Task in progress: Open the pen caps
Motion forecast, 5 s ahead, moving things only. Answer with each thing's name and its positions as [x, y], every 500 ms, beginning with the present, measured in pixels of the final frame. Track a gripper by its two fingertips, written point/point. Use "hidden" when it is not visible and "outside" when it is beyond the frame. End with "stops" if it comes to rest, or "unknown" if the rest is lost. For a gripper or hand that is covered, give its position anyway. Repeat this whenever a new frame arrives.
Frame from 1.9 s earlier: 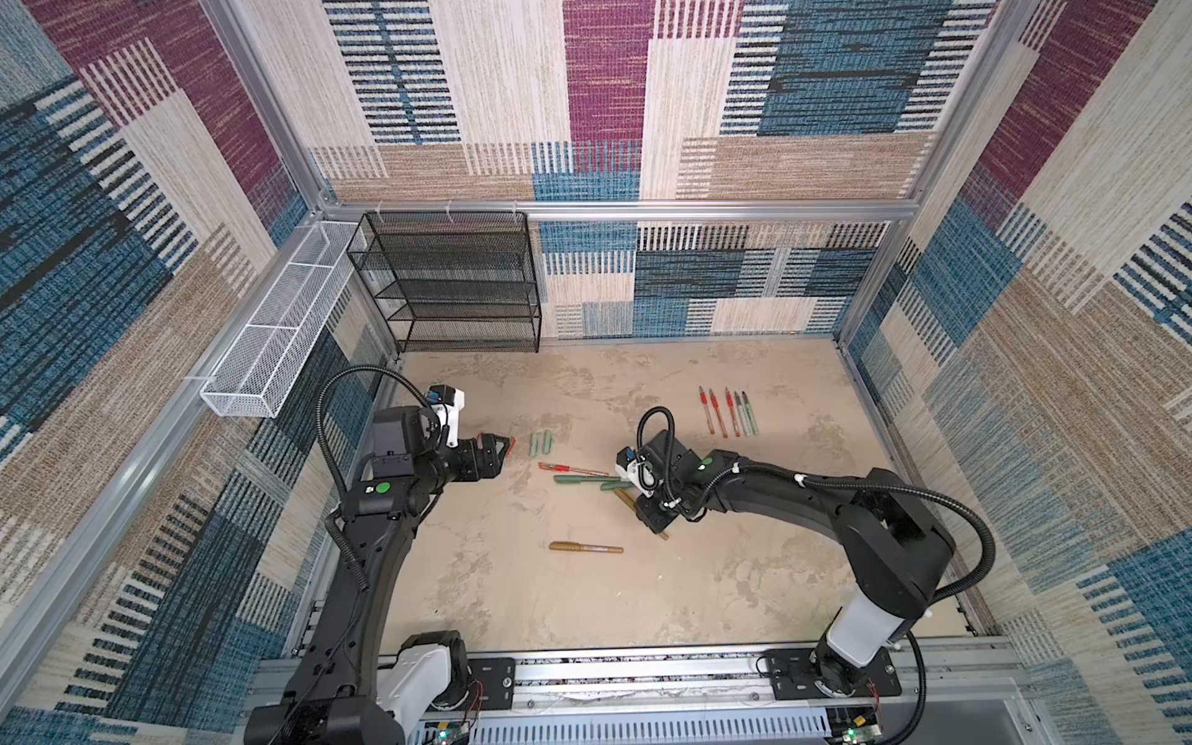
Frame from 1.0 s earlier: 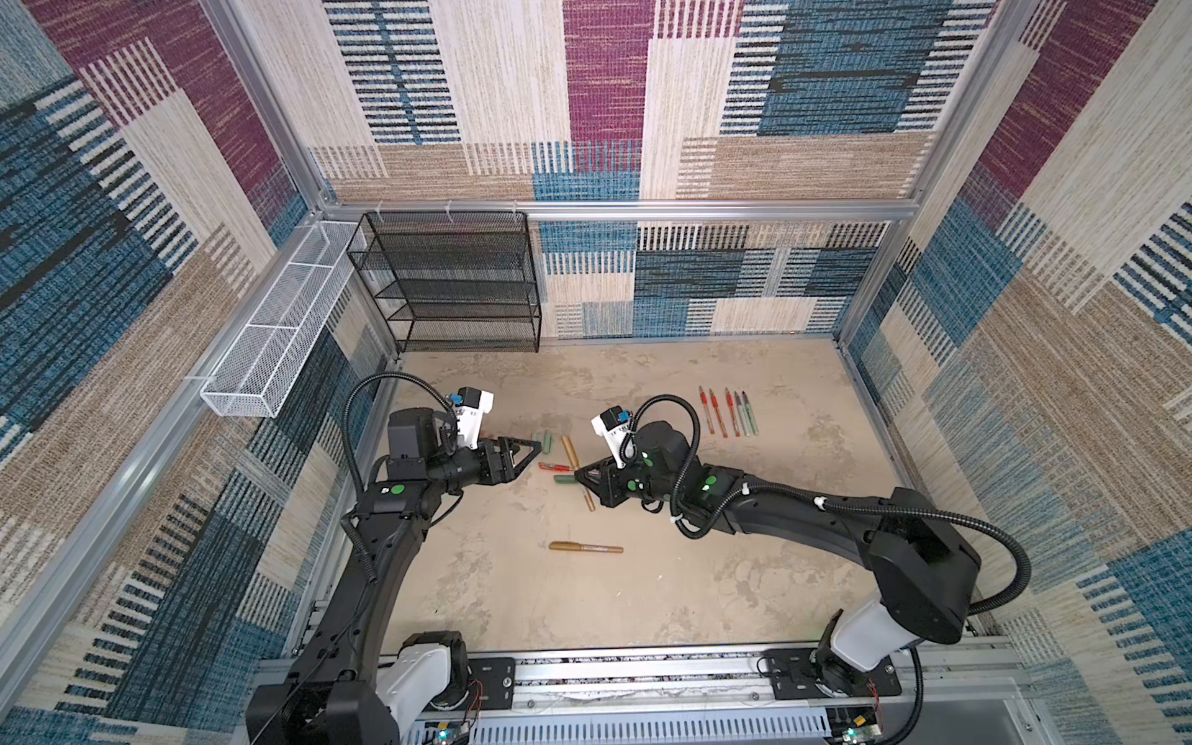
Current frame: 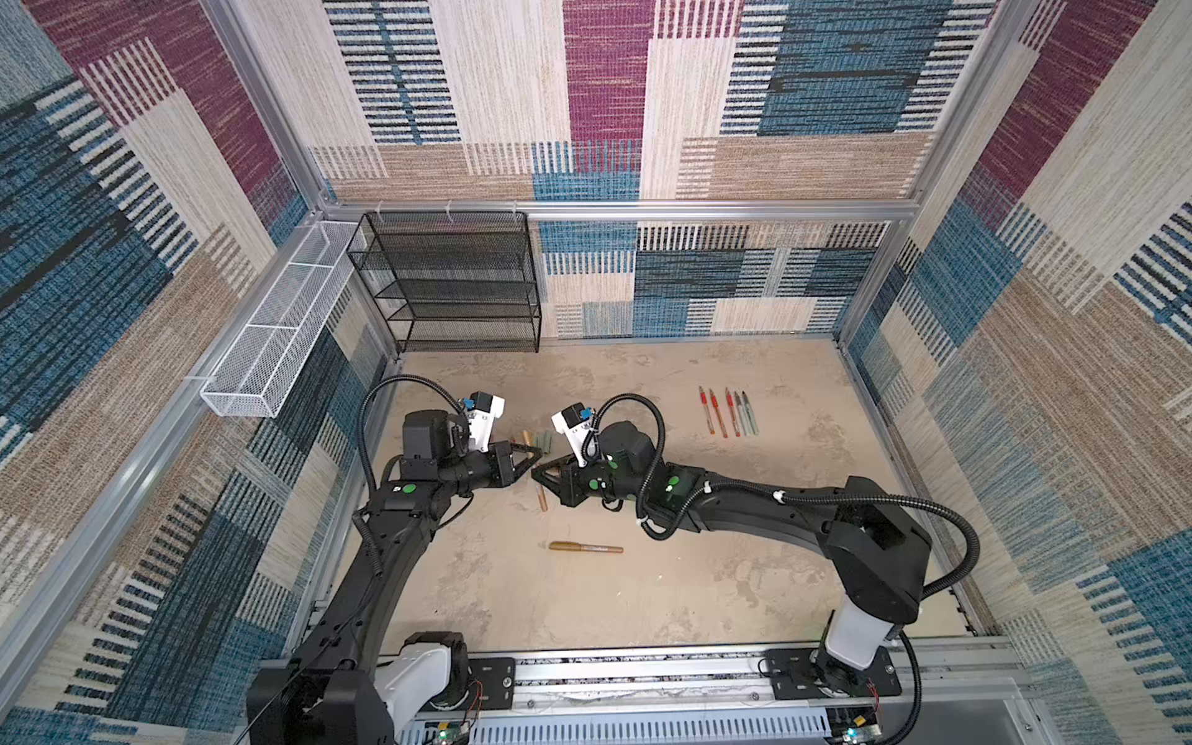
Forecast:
brown pen: [534, 471] [529, 469] [530, 478] [552, 503] [610, 496] [687, 469] [718, 474] [731, 476] stops
brown pen cap: [527, 445] [522, 442] [517, 448] [492, 439] hidden hidden hidden hidden [475, 494] stops
robot's left gripper: [536, 452]/[538, 451] [530, 448]/[534, 448] [524, 455]/[527, 454] [499, 432]/[504, 432] [477, 443]/[482, 442] [472, 479]/[477, 479] [472, 496]/[477, 496] [474, 499]/[479, 499] [464, 496]/[483, 496] [454, 481]/[487, 483] [456, 472]/[498, 475]
robot's right gripper: [532, 475]/[536, 473] [527, 480]/[531, 478] [529, 491]/[532, 490] [555, 525]/[558, 523] [601, 502]/[605, 501] [684, 477]/[687, 477] [719, 481]/[723, 481] [728, 486]/[731, 486] stops

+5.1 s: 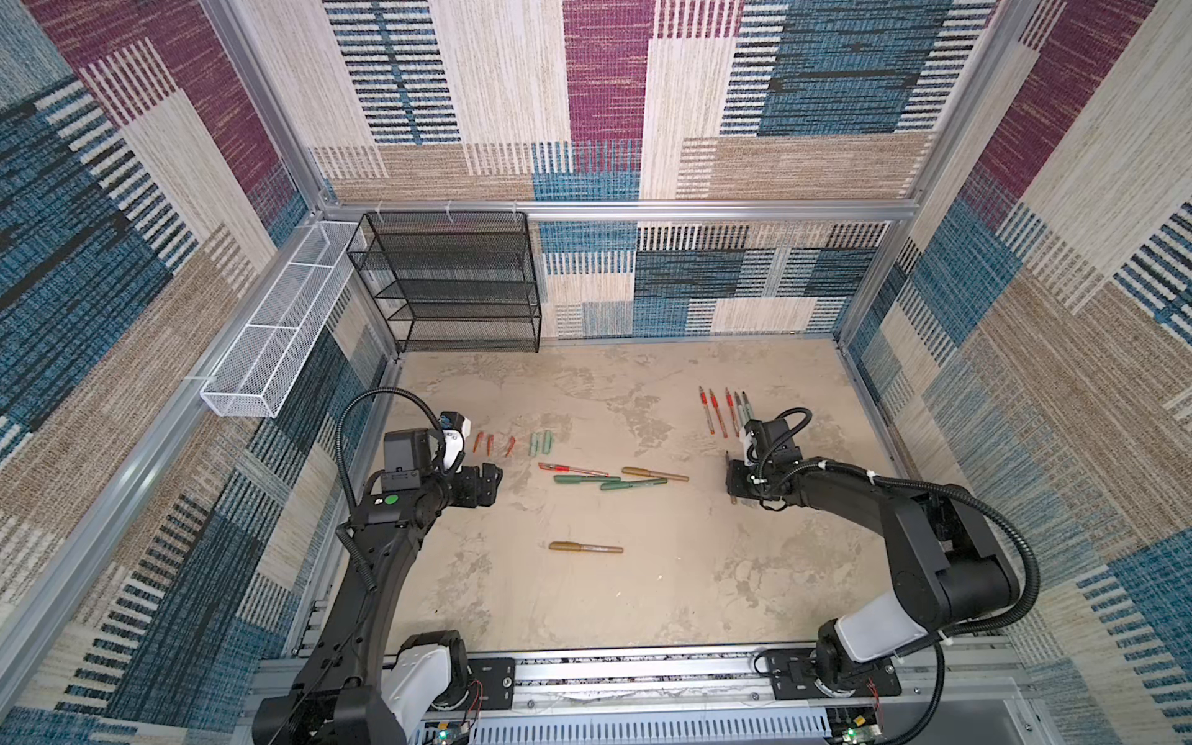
brown pen: [585, 548] [585, 548] [585, 548] [585, 548] [585, 548] [586, 536] [576, 508] [549, 488] [532, 482] [528, 478] [539, 484]
brown pen cap: [564, 546] [564, 546] [564, 546] [564, 546] [564, 546] [565, 527] [558, 492] [536, 467] [519, 457] stops
robot's left gripper: [456, 470]/[500, 473] [457, 466]/[501, 470] [457, 465]/[501, 468] [457, 463]/[501, 466] [458, 464]/[502, 467] [465, 461]/[506, 464] [500, 455]/[530, 459] [517, 461]/[534, 458] stops
robot's right gripper: [727, 481]/[735, 482] [724, 457]/[738, 458] [651, 483]/[670, 474] [599, 544]/[610, 525] [593, 557]/[600, 541] [591, 549]/[592, 544] [575, 512]/[578, 508] [544, 488]/[547, 486] [528, 488]/[532, 486] [524, 489]/[525, 488] [532, 502]/[536, 499]

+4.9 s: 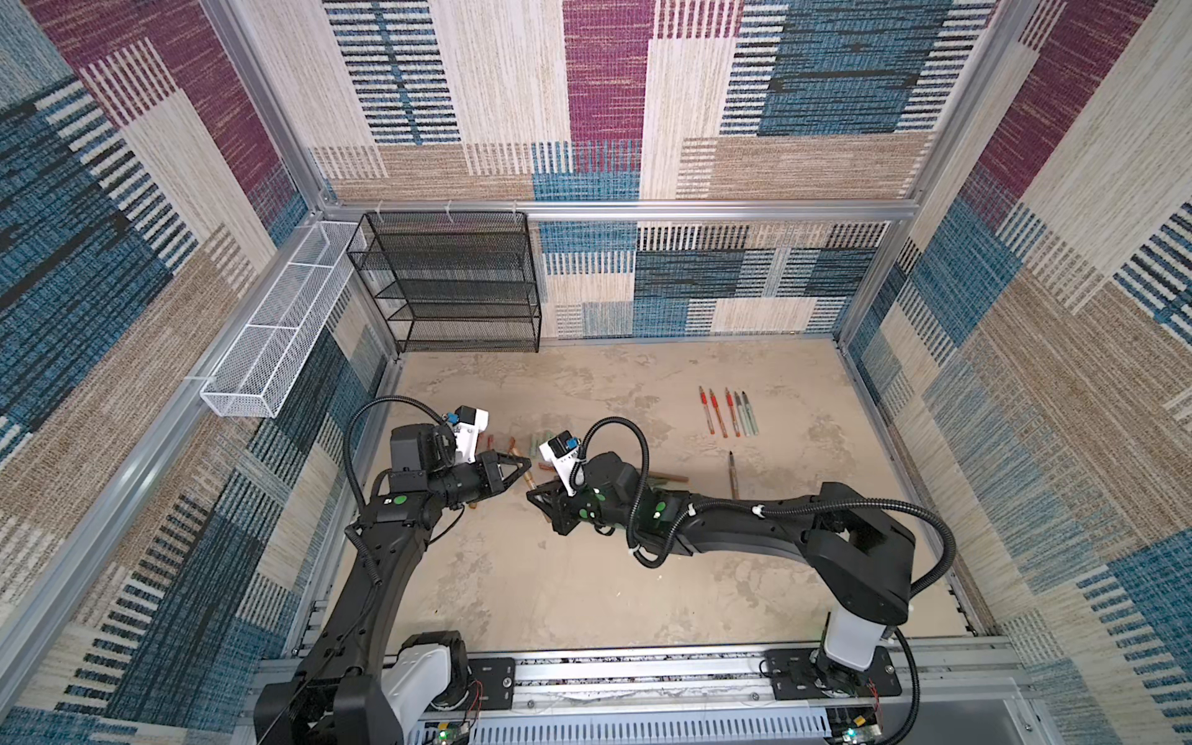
brown pen: [533, 484] [582, 484] [632, 483] [673, 482] [690, 480] [706, 478] [715, 474] stops
brown pen cap: [518, 454] hidden hidden hidden hidden [494, 494] stops
robot's left gripper: [523, 462]/[526, 460] [503, 443]/[507, 442] [498, 464]/[503, 463] [493, 490]/[498, 490] [491, 496]/[496, 496] [487, 495]/[496, 495] [483, 483]/[500, 484] [475, 473]/[511, 476] stops
robot's right gripper: [530, 499]/[534, 496] [575, 536]/[579, 534] [623, 497]/[627, 495] [673, 483]/[677, 482] [696, 483]/[700, 483] [703, 483]/[707, 483] [707, 478]/[711, 479] [719, 478]/[723, 478] stops

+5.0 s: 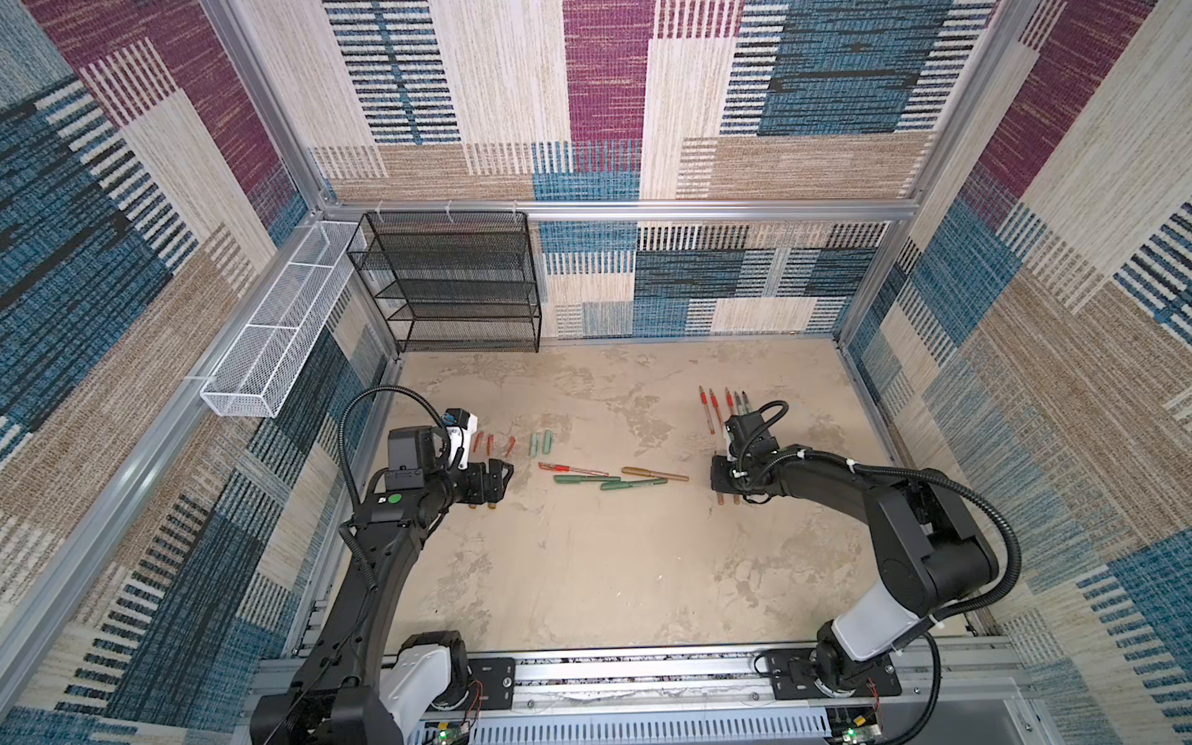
brown pen: [656, 473] [656, 473] [656, 472] [657, 468] [663, 465] [667, 451] [635, 444] [574, 457] [535, 470] [526, 474] [527, 476]
brown pen cap: [637, 471] [637, 471] [637, 467] [640, 459] [648, 450] [655, 435] [625, 424] [564, 435] [526, 448] [517, 452] [516, 453]
robot's left gripper: [471, 467]/[511, 469] [471, 466]/[511, 468] [470, 466]/[510, 467] [469, 467]/[509, 468] [468, 467]/[509, 468] [475, 464]/[514, 466] [502, 456]/[530, 454] [515, 457]/[536, 452] [519, 454]/[530, 451] stops
robot's right gripper: [714, 478]/[725, 479] [687, 454]/[704, 453] [643, 471]/[662, 462] [645, 465]/[658, 459] [658, 470]/[669, 465] [670, 463]/[674, 461] [632, 442]/[637, 440] [569, 464]/[573, 462] [527, 480]/[531, 477] [523, 483]/[529, 480] [522, 488]/[525, 487]

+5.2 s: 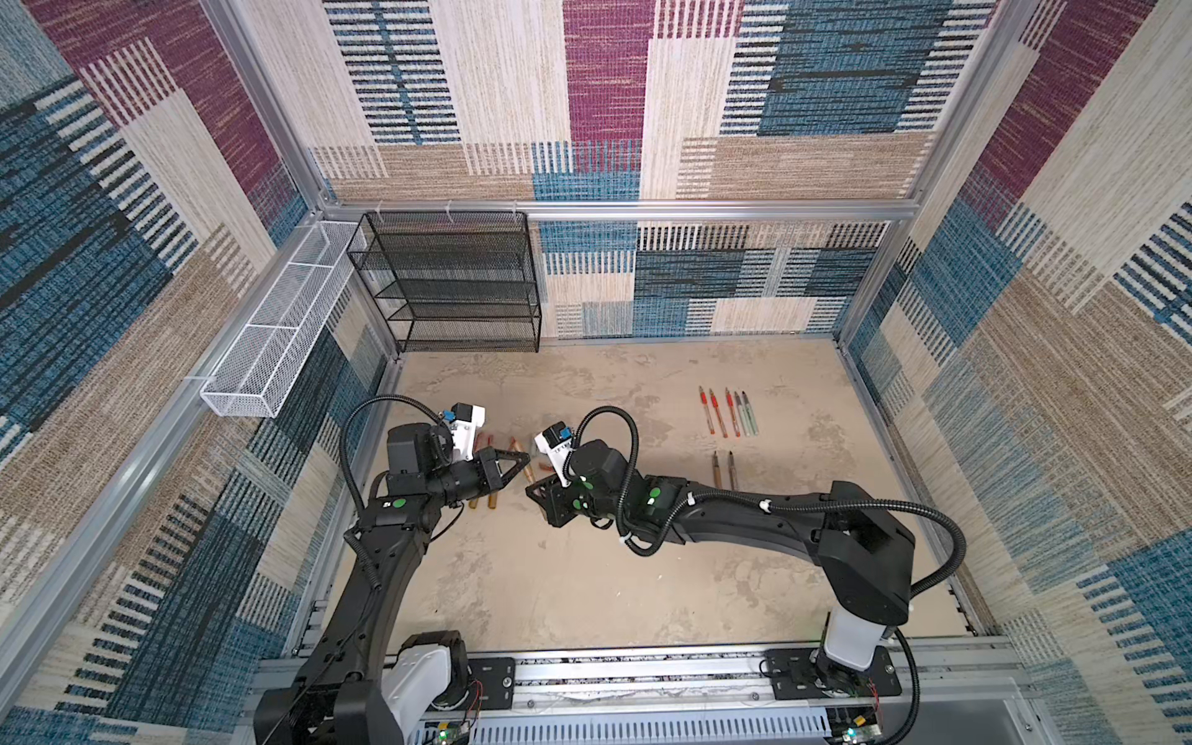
brown pen: [529, 477] [560, 495] [608, 510] [667, 488] [696, 485] [704, 486] [710, 477] stops
brown pen cap: [516, 453] [506, 448] [493, 448] [507, 481] [508, 490] stops
robot's left gripper: [522, 457]/[525, 456] [511, 450]/[514, 448] [501, 453]/[504, 452] [509, 484]/[513, 484] [504, 492]/[508, 492] [504, 494]/[515, 493] [496, 478]/[516, 478] [475, 471]/[510, 471] stops
robot's right gripper: [529, 493]/[532, 491] [560, 520]/[563, 518] [605, 508]/[609, 507] [661, 489]/[666, 489] [692, 490]/[697, 489] [699, 488]/[703, 488] [704, 480]/[708, 480] [705, 483]/[709, 483] [704, 476]/[708, 476] stops

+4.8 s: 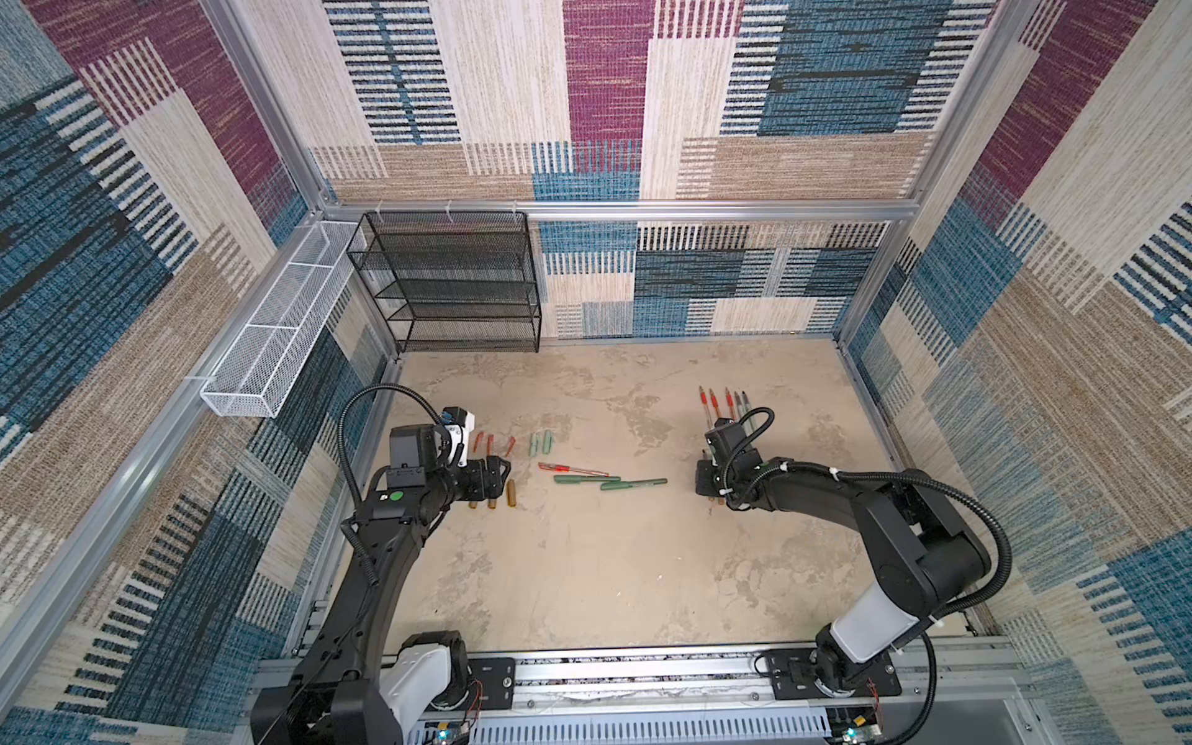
red pen: [572, 469] [572, 469] [572, 469] [572, 469] [573, 468] [581, 466] [600, 447] [588, 447] [576, 448] [565, 452] [560, 453]
robot's left gripper: [470, 466]/[508, 466] [470, 465]/[508, 465] [468, 462]/[507, 462] [465, 463]/[505, 463] [465, 464]/[505, 463] [465, 465]/[504, 464] [469, 463]/[508, 463] [499, 429]/[533, 427] [541, 426]/[563, 420] [555, 422]/[560, 421] [557, 421]/[559, 421]
robot's right gripper: [704, 477]/[710, 478] [692, 445]/[705, 446] [606, 443]/[623, 434] [578, 464]/[589, 452] [577, 468]/[585, 459] [584, 470]/[587, 465] [602, 452]/[604, 449] [596, 455]/[599, 453] [576, 458]/[579, 457] [561, 461]/[564, 460] [554, 465]/[566, 459]

